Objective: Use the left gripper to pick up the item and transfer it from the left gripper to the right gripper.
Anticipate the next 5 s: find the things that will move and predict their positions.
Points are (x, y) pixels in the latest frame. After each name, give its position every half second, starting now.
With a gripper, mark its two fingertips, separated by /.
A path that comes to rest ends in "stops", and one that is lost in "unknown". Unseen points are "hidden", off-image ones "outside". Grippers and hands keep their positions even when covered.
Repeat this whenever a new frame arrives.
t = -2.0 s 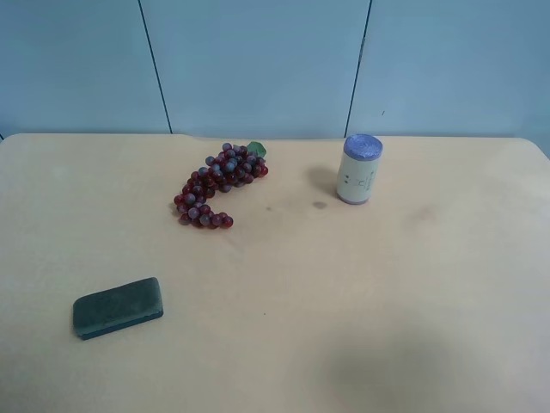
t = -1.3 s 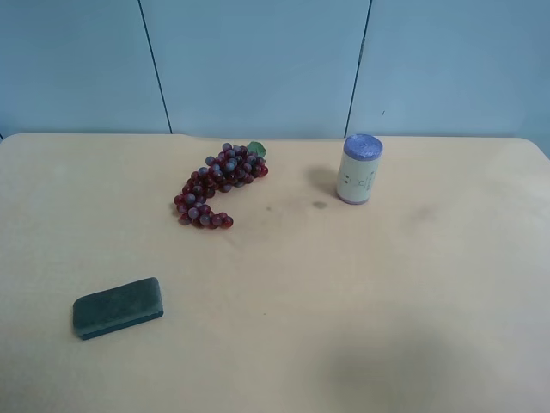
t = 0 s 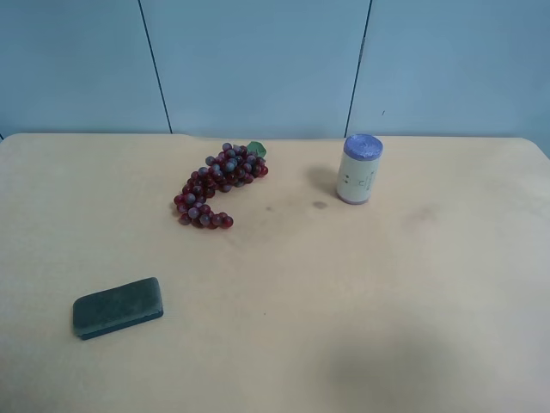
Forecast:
left gripper: outside (30, 297)/(9, 243) (72, 315)/(51, 263) (95, 330)/(75, 279) (107, 343)/(88, 290) (117, 344)/(96, 292) (119, 343)/(98, 292) (122, 347)/(102, 296) (121, 352)/(103, 300) (120, 354)/(102, 302) (117, 347)/(103, 306)

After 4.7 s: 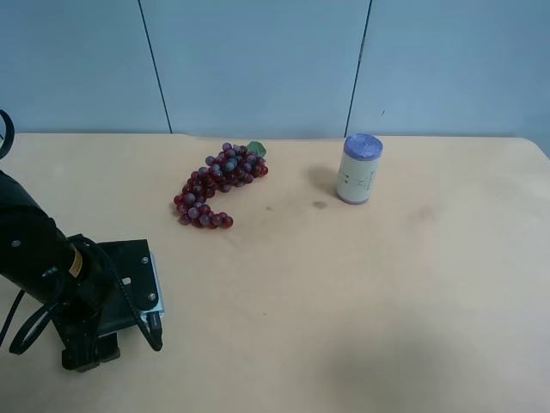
dark rectangular board eraser: (118, 308) (120, 313) (116, 313) (108, 304) (109, 268) (140, 256) (182, 256) (185, 259) (188, 257) (190, 250) (204, 219)
left gripper: (119, 354)/(101, 303) (116, 343)/(103, 308) (108, 335)/(98, 306) (98, 325)/(88, 296) (98, 291)/(86, 262) (127, 281)/(115, 247) (166, 281)/(157, 242) (169, 285)/(159, 245) (171, 283)/(161, 242) (173, 276)/(163, 235) (187, 246)/(176, 204)

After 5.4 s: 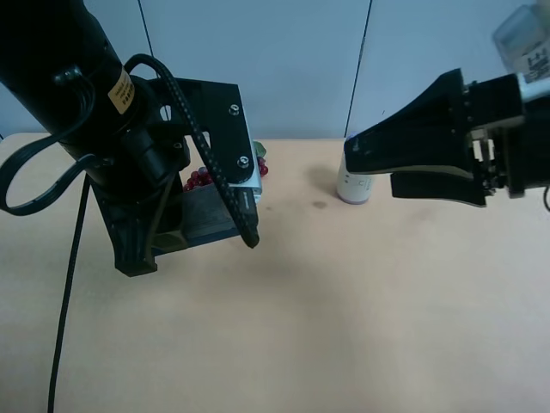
dark rectangular board eraser: (205, 217) (207, 211) (213, 208) (219, 205) (228, 199) (237, 193) (247, 187) stops
left gripper: (187, 244)/(176, 202) (191, 238)/(181, 196) (198, 235)/(187, 193) (205, 232)/(193, 191) (216, 225)/(203, 185) (228, 218)/(213, 180) (239, 212)/(223, 175) (221, 215)/(203, 157) (202, 218)/(183, 140) (184, 222)/(163, 123) outside
right gripper: (345, 157)/(392, 186) (304, 161)/(341, 195) (273, 157)/(307, 198) (243, 153)/(274, 199) (244, 159)/(271, 194) (245, 165)/(267, 188) (247, 170)/(264, 182) stops

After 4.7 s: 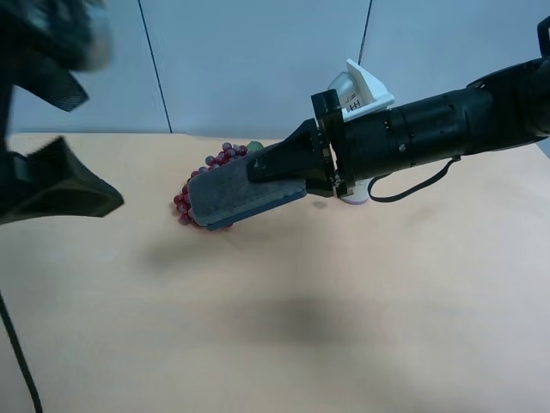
dark rectangular board eraser: (246, 188) (246, 188) (246, 188) (247, 187) (253, 186) (262, 186) (327, 196) (409, 199) (405, 213) (395, 234) (394, 254)
right gripper: (247, 171)/(261, 179) (247, 171)/(261, 179) (247, 171)/(261, 179) (248, 171)/(262, 179) (254, 172)/(267, 180) (261, 173)/(275, 180) (320, 182)/(334, 189) (402, 188)/(413, 195) (398, 204)/(410, 211) (389, 210)/(411, 220) (382, 213)/(420, 226)

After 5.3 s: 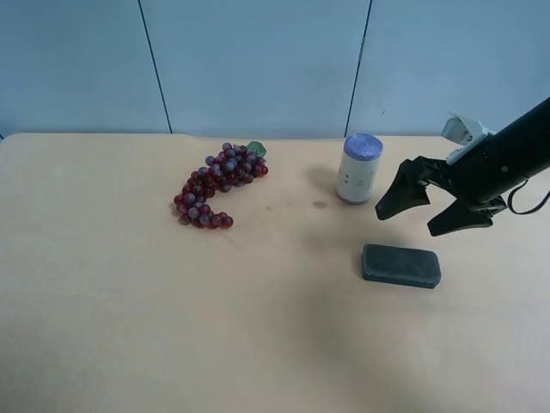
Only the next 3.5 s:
right gripper: (377, 213)/(430, 230) (412, 184)/(472, 193) (473, 157)/(540, 157) outside outside outside outside outside

